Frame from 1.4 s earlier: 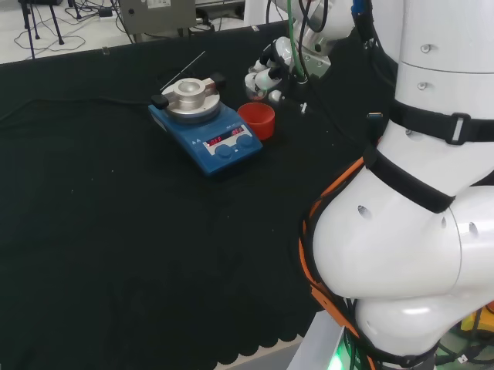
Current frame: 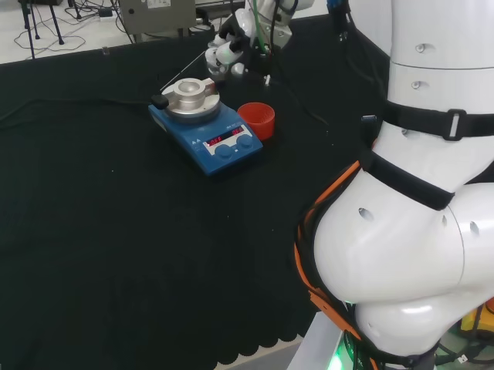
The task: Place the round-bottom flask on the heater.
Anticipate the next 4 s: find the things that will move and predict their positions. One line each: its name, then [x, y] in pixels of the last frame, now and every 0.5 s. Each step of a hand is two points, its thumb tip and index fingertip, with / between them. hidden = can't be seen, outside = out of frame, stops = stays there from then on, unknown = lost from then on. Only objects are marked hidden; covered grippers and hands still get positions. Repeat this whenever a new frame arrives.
clear round-bottom flask: [217, 70] [200, 78] [189, 82] stops
five-fingered robot hand: [213, 48]/[213, 62] [197, 53]/[198, 67] [186, 58]/[186, 74] [184, 62]/[184, 79] [184, 64]/[185, 80] [186, 65]/[186, 79] [188, 64]/[187, 78] [191, 60]/[187, 76] [193, 57]/[188, 75]

